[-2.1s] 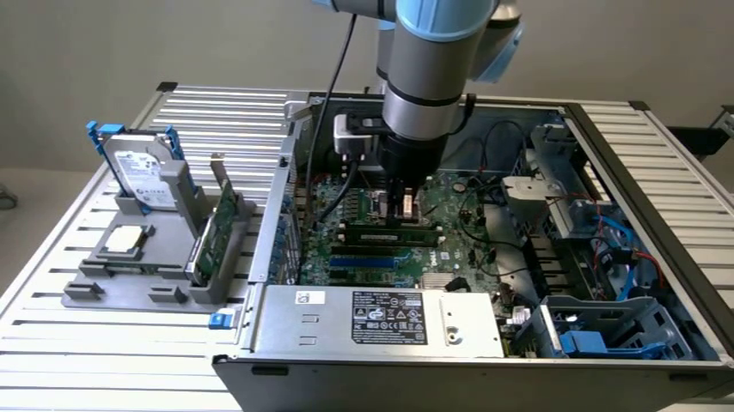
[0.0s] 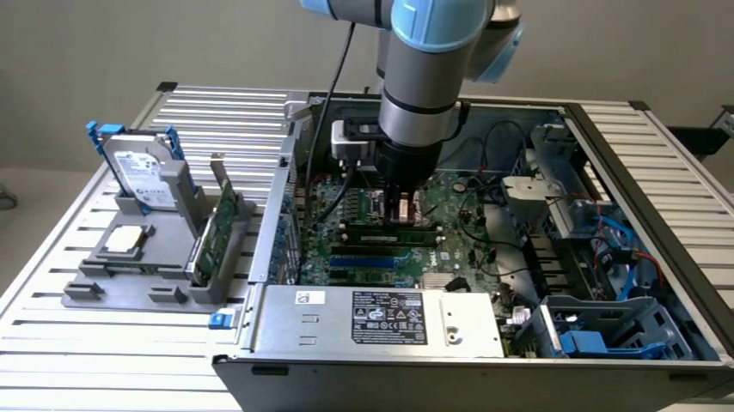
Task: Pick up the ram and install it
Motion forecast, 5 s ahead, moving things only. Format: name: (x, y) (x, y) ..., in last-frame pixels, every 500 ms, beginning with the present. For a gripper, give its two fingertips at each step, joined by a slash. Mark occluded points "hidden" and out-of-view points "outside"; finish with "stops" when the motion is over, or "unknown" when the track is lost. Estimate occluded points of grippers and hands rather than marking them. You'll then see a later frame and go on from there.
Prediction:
gripper: (389, 229)/(389, 229) (390, 225)/(390, 225) (391, 217)/(391, 217) (397, 214)/(397, 214) (403, 214)/(403, 214) stops

